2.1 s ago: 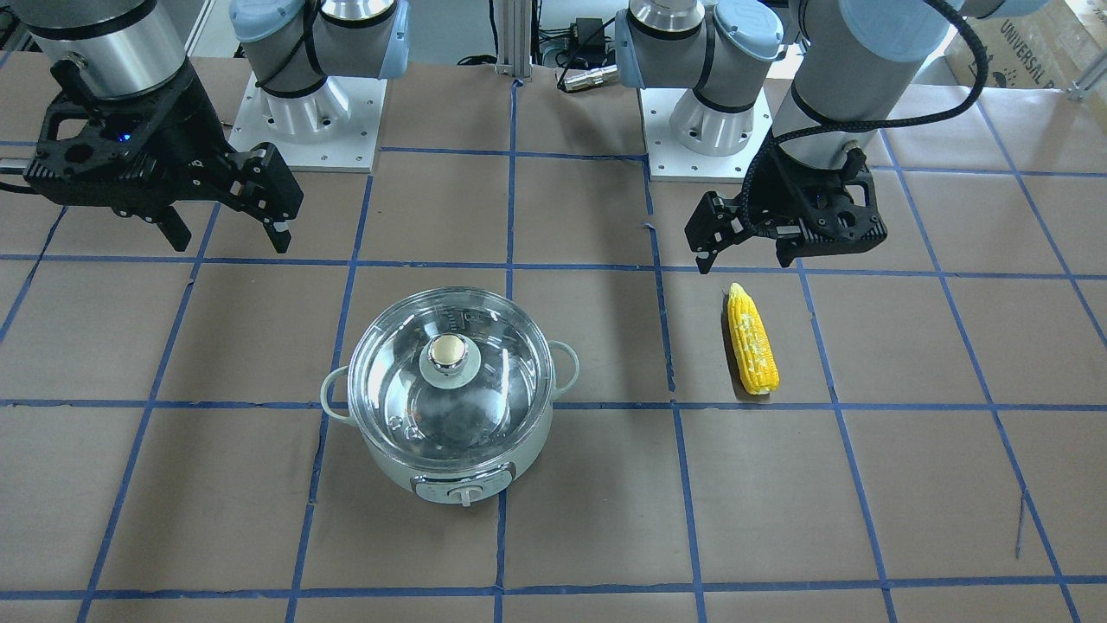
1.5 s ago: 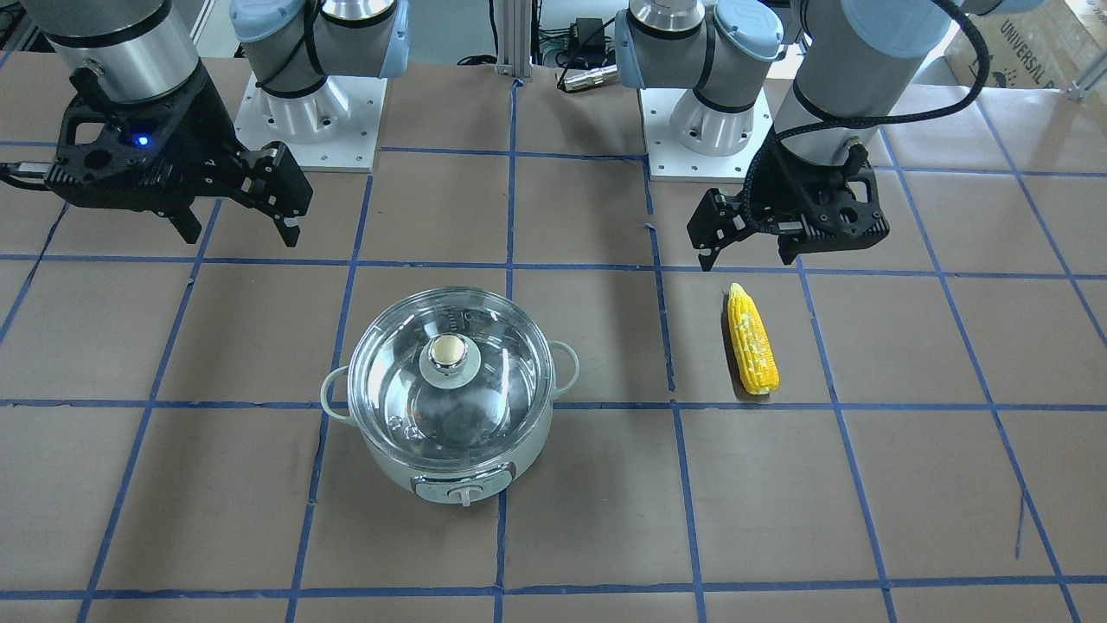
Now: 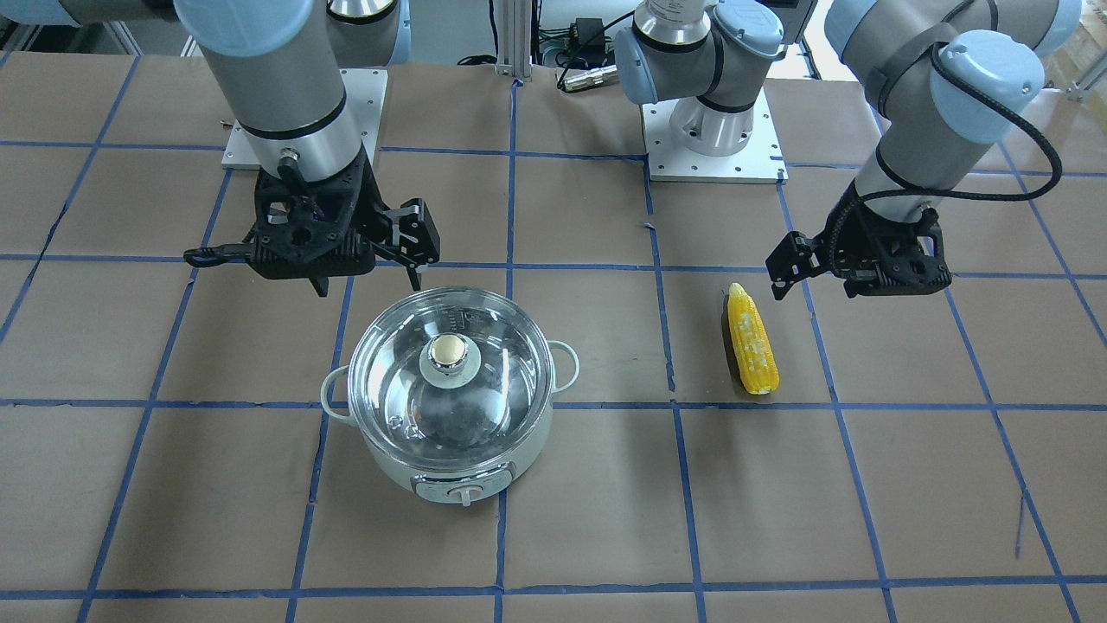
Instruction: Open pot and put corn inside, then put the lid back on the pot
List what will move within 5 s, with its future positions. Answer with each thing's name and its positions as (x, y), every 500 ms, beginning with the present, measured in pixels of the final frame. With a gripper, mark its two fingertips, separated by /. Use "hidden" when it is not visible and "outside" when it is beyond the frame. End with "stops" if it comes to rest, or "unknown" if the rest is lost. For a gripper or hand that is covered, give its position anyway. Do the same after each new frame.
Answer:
yellow corn cob: (751, 339) (751, 339) (751, 339) (751, 339) (754, 339) (762, 338) (771, 333) (787, 311) (802, 289) (809, 271) (781, 267)
robot's left gripper: (845, 302)/(778, 304) (820, 324)/(760, 332) (790, 333)/(735, 343) (785, 359)/(730, 365) (783, 364)/(732, 370) (774, 371)/(752, 373) (784, 364)/(771, 366) (793, 341)/(780, 343) (818, 314)/(803, 317) (836, 307)/(820, 310) (801, 303)/(784, 305)
robot's right gripper: (422, 297)/(338, 303) (455, 333)/(375, 334) (473, 337)/(396, 337) (482, 345)/(407, 345) (476, 350)/(404, 350) (478, 364)/(407, 364) (478, 370)/(410, 371) (474, 369)/(412, 370) (468, 363)/(415, 364) (462, 363)/(421, 364) (460, 354)/(417, 355)

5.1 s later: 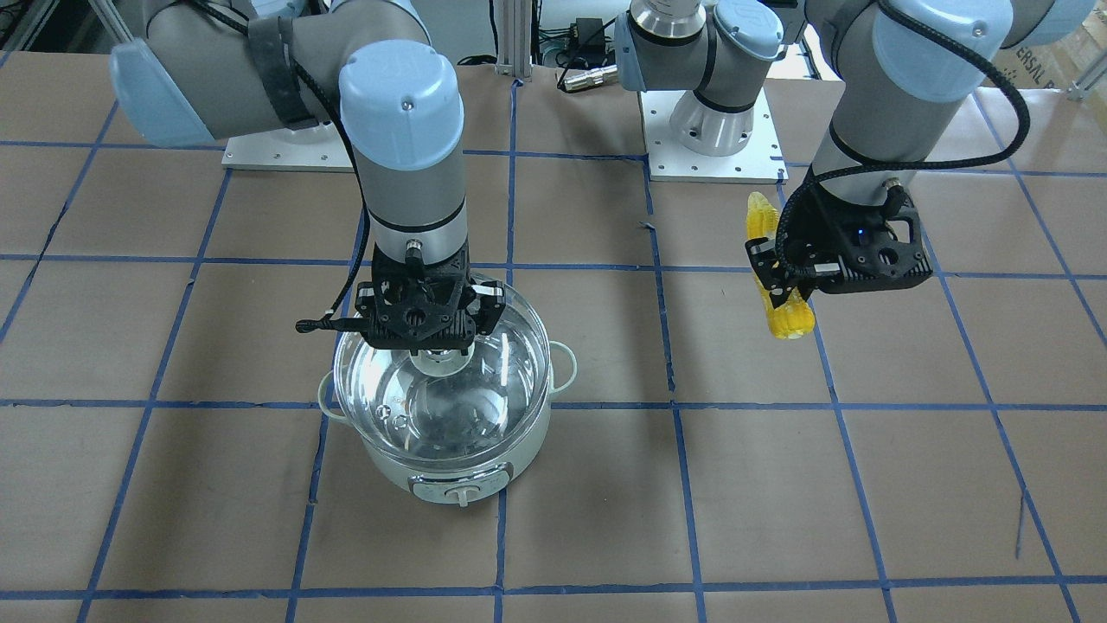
glass pot lid with knob: (443, 363) (341, 287) (275, 231) (276, 213) (276, 196) (265, 196) (245, 217) (223, 245) (271, 283) (331, 323) (386, 360)
yellow corn cob: (777, 267) (747, 272) (698, 288) (612, 325) (525, 361) (479, 390) (469, 401) stops
robot's left gripper: (794, 304)/(777, 306) (769, 309)/(753, 310) (722, 322)/(705, 323) (615, 354)/(598, 355) (510, 392)/(491, 393) (468, 429)/(451, 431) (488, 420)/(438, 425) (544, 421)/(465, 427) (681, 410)/(598, 414) (776, 372)/(694, 379) (810, 334)/(732, 342)
robot's right gripper: (458, 348)/(414, 349) (382, 283)/(330, 285) (265, 182)/(209, 181) (268, 155)/(215, 154) (287, 170)/(238, 169) (286, 174)/(238, 173) (238, 201)/(188, 197) (226, 233)/(177, 229) (232, 246)/(183, 242) (318, 309)/(271, 306) (403, 341)/(359, 337)

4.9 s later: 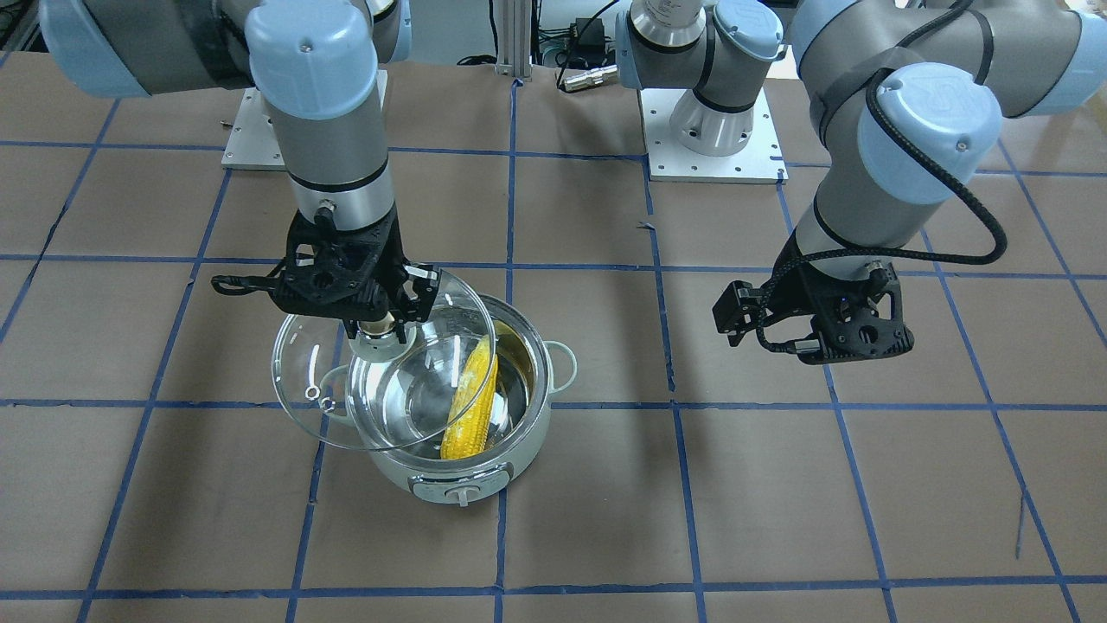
glass pot lid with knob: (384, 358) (403, 372) (419, 385) (427, 386) (432, 384) (438, 381) (441, 380) stops
robot's left gripper: (808, 337)/(730, 345) (831, 319)/(753, 328) (824, 315)/(748, 323) (828, 316)/(751, 324) (830, 315)/(753, 323) (831, 315)/(754, 323) (832, 318)/(754, 326) (833, 319)/(754, 326) (834, 318)/(755, 325) (835, 320)/(756, 327) (825, 315)/(747, 322)
robot's right gripper: (397, 339)/(353, 335) (430, 363)/(387, 359) (439, 372)/(398, 368) (443, 370)/(402, 366) (453, 367)/(412, 363) (457, 365)/(416, 361) (460, 364)/(419, 361) (462, 365)/(421, 361) (462, 369)/(421, 365) (464, 369)/(420, 365) (473, 373)/(395, 367)

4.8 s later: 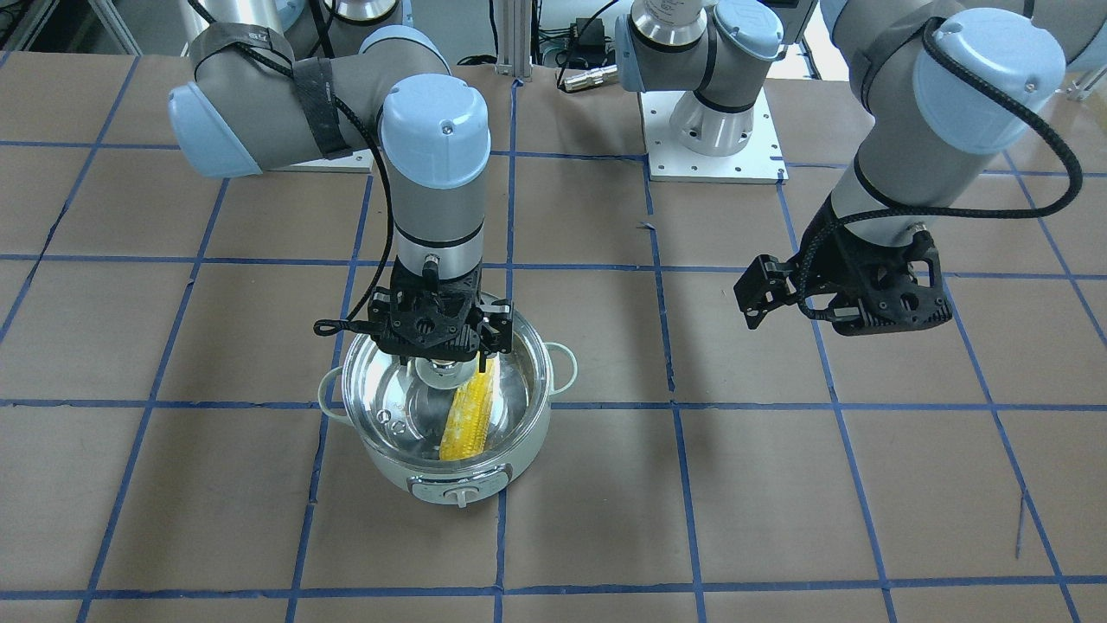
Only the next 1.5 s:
robot's left gripper: (829, 318)/(751, 326) (820, 310)/(742, 317) (815, 304)/(738, 311) (811, 299)/(735, 306)
robot's right gripper: (474, 368)/(408, 362) (435, 392)/(351, 386) (335, 345)/(243, 339) (247, 280)/(155, 265)

